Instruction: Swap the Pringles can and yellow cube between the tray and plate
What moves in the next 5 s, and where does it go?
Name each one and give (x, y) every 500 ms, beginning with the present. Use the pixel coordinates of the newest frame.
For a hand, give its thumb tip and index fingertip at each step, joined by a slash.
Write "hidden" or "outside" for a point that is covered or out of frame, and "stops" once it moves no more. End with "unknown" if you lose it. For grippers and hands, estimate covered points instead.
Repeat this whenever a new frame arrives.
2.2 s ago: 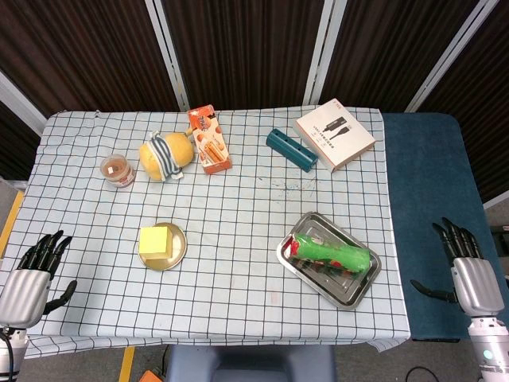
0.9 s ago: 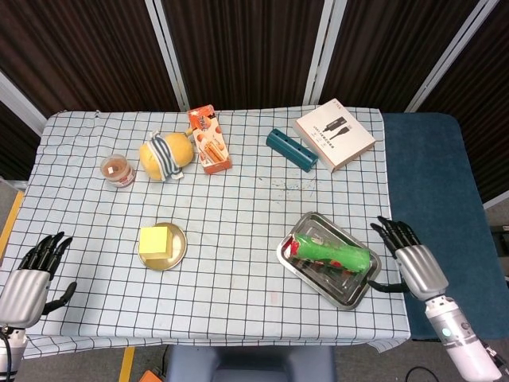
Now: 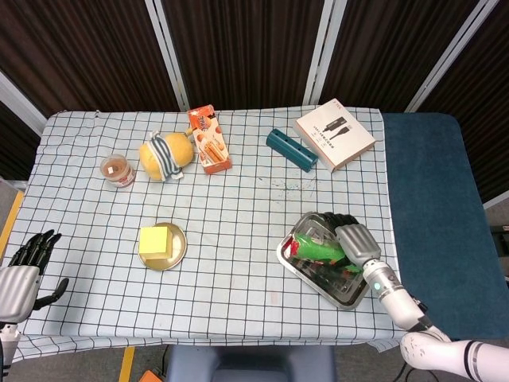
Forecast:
green Pringles can: (330, 254) (328, 251) (322, 243) (287, 226) (247, 213) (230, 210) (222, 215) stops
left robot hand: (68, 279)/(61, 234) (66, 278)/(59, 233) (66, 278)/(59, 233) (66, 278)/(59, 234) (63, 277)/(56, 233) (63, 278)/(56, 233) (66, 280)/(60, 235) (75, 282)/(72, 237) (113, 282)/(119, 239) (155, 277)/(170, 236) (180, 273)/(196, 234)
right robot hand: (333, 263)/(319, 215) (323, 264)/(318, 222) (317, 259)/(314, 225) (279, 240)/(279, 208) (240, 227)/(236, 193) (228, 222)/(219, 182) (247, 232)/(233, 181) (315, 247)/(310, 191) (392, 262)/(409, 206) (419, 267)/(449, 211) (422, 269)/(455, 212)

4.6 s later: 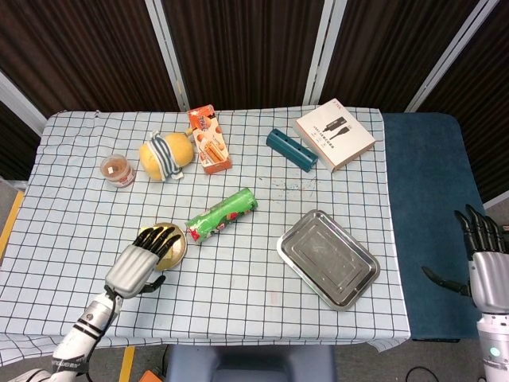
yellow cube: (156, 243) (156, 243) (156, 243) (157, 243) (166, 247) (202, 279) (224, 283) (226, 277) stops
left robot hand: (164, 276)/(181, 235) (184, 272)/(200, 234) (174, 264)/(190, 227) (171, 257)/(186, 220) (181, 259)/(196, 220) (214, 293)/(236, 255) (237, 295)/(259, 261) (227, 287)/(250, 252) (225, 270)/(246, 233) (234, 249)/(252, 213) (235, 243)/(249, 207)
right robot hand: (422, 267)/(455, 211) (422, 269)/(455, 213) (418, 271)/(447, 214) (415, 273)/(443, 215) (414, 273)/(442, 216) (415, 273)/(444, 216) (417, 274)/(445, 216) (416, 275)/(444, 216) (415, 277)/(442, 218) (413, 280)/(437, 221) (411, 282)/(434, 222)

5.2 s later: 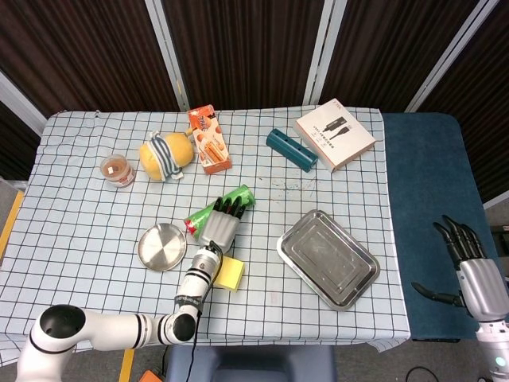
green Pringles can: (220, 212) (211, 206) (204, 204) (203, 202) (212, 200) (185, 210) (153, 235) (148, 243) (150, 248) stops
left robot hand: (234, 240)/(247, 205) (222, 229)/(232, 191) (208, 220)/(213, 183) (208, 218)/(210, 180) (214, 214)/(218, 181) (185, 225)/(189, 192) (153, 249)/(156, 216) (148, 258)/(154, 220) (130, 264)/(132, 224) (83, 273)/(75, 230) (69, 280)/(63, 236)
right robot hand: (411, 283)/(433, 223) (408, 283)/(428, 224) (407, 284)/(425, 224) (406, 285)/(422, 225) (404, 286)/(421, 226) (404, 285)/(422, 226) (405, 285)/(423, 225) (405, 284)/(423, 224) (401, 284)/(417, 225) (387, 285)/(398, 226) (330, 293)/(320, 233)

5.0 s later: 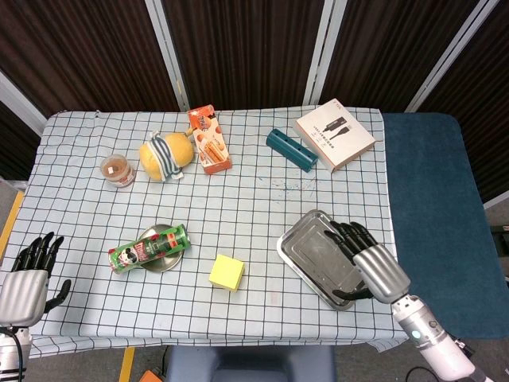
yellow cube: (227, 273) (227, 273) (227, 273) (227, 273) (227, 271) (225, 270) (243, 259) (305, 246) (335, 252) (335, 247) (335, 247)
left robot hand: (69, 280)/(63, 236) (67, 279)/(61, 236) (66, 281)/(60, 237) (67, 282)/(63, 238) (68, 283)/(64, 240) (67, 283)/(64, 240) (70, 285)/(67, 241) (72, 286)/(69, 243) (73, 287)/(71, 244) (72, 287)/(70, 243) (69, 283)/(65, 239)
right robot hand: (333, 292)/(324, 232) (283, 302)/(262, 247) (252, 308)/(231, 255) (232, 297)/(216, 247) (226, 292)/(213, 248) (221, 288)/(214, 250) (238, 276)/(231, 237) (296, 263)/(295, 224) (334, 271)/(331, 228) (363, 268)/(369, 213) (409, 260)/(435, 207)

